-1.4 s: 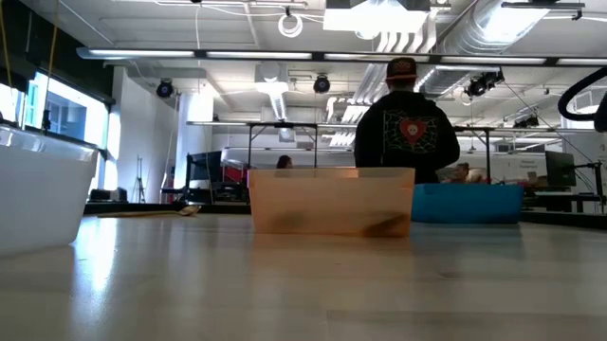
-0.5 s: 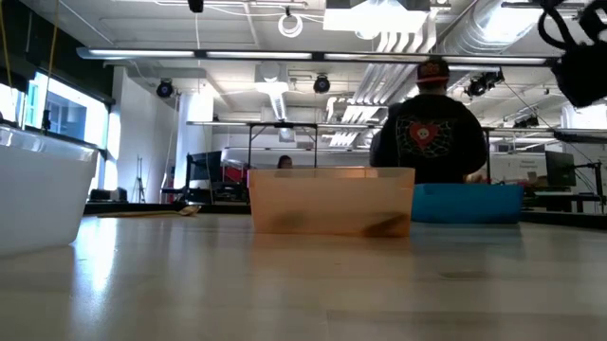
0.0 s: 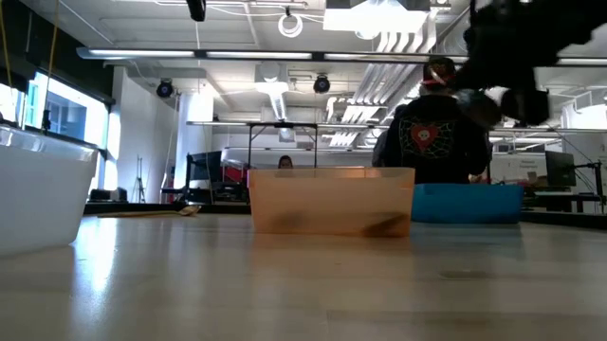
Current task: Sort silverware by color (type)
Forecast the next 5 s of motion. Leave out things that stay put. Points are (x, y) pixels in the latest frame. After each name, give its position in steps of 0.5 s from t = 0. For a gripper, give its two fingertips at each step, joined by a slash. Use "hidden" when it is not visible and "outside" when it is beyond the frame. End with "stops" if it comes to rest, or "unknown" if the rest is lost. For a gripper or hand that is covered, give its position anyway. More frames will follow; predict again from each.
silver spoon: (469, 101) (420, 75) (371, 49) (322, 23) (322, 33) (322, 44) (320, 85) (336, 162) hidden hidden hidden
orange plastic bin: (332, 201) (332, 201) (332, 201) (332, 201) (332, 201) (332, 201) (332, 201) (332, 201) (342, 202) stops
robot's right gripper: (441, 91)/(441, 91) (352, 3)/(352, 3) outside outside outside outside (303, 58)/(303, 58) (335, 158)/(335, 158) (340, 196)/(340, 196) (341, 204)/(341, 204) (339, 203)/(343, 205)

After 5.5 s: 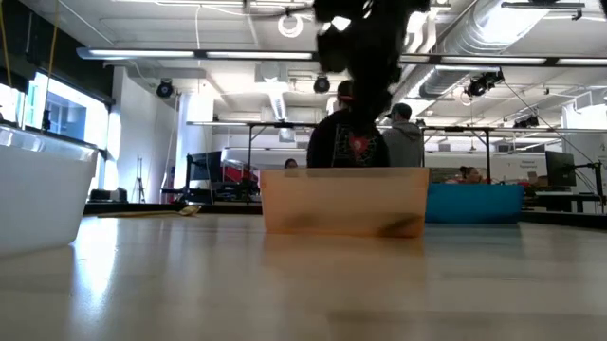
gold spoon: (163, 212) (163, 212) (163, 212) (163, 212) (163, 212) (163, 212) (163, 212) (164, 212) (165, 211) (168, 206) (181, 183)
robot's left gripper: outside outside outside outside outside (239, 52)/(246, 41) (183, 161)/(193, 159) (171, 197)/(179, 197) (168, 210)/(176, 210) (171, 210)/(172, 210) (193, 185)/(193, 185)
robot's right gripper: (355, 125)/(357, 133) (356, 11)/(356, 28) outside outside outside outside outside outside/(353, 6) stops

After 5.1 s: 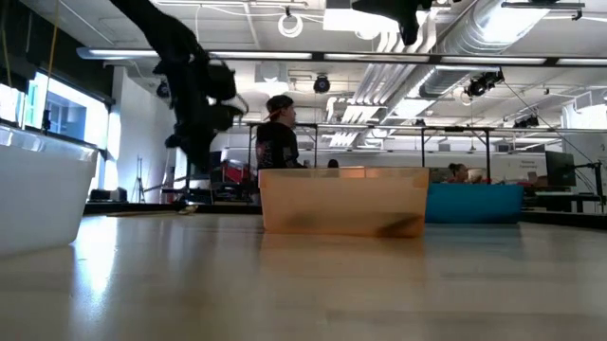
gold spoon: (183, 178) (269, 59) (272, 35) (274, 16) (275, 16) (289, 18) stops
robot's left gripper: (202, 171)/(202, 171) (274, 56)/(274, 56) outside outside outside outside outside outside outside outside outside
robot's right gripper: outside/(353, 7) outside/(352, 5) outside outside outside outside outside outside outside outside outside

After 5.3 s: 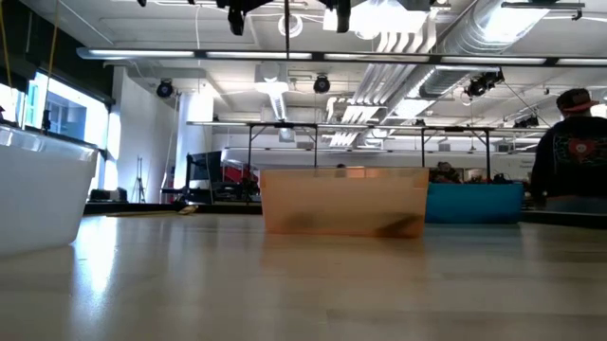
gold spoon: (286, 23) (261, 14) (251, 11) (253, 9) (253, 8) hidden hidden (11, 93) hidden hidden hidden
robot's left gripper: outside outside outside outside outside outside (49, 13)/(49, 13) outside outside outside outside
robot's right gripper: outside outside/(330, 12) outside outside outside outside outside outside/(358, 7) stops

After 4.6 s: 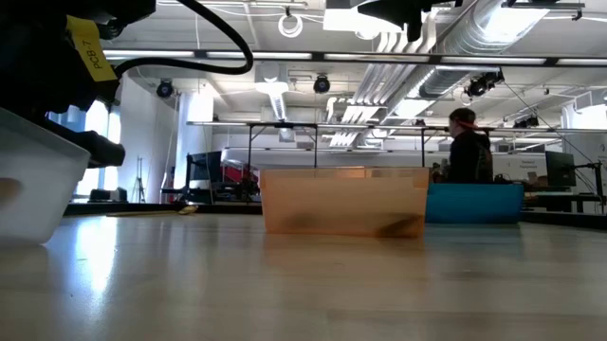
white plastic bin: (33, 181) (43, 192) stops
robot's left gripper: outside (4, 226)/outside (46, 109)/outside outside outside outside stops
robot's right gripper: outside/(358, 9) outside/(358, 9) outside/(358, 10) outside/(358, 9) outside outside outside (377, 11)/(378, 47) outside outside outside

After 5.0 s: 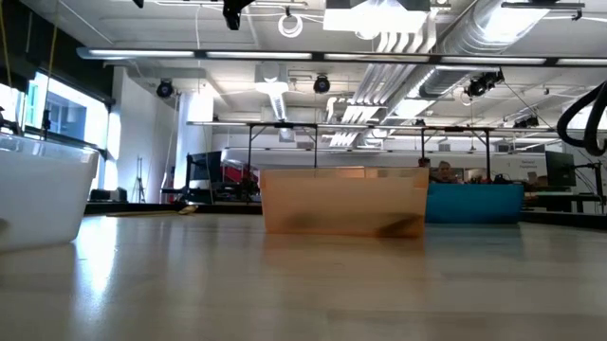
gold spoon: hidden hidden hidden hidden (509, 44) (418, 32) (339, 21) (338, 27) (335, 20) (335, 24) (321, 28)
robot's right gripper: outside outside outside outside (433, 30)/(434, 30) outside outside outside outside outside outside

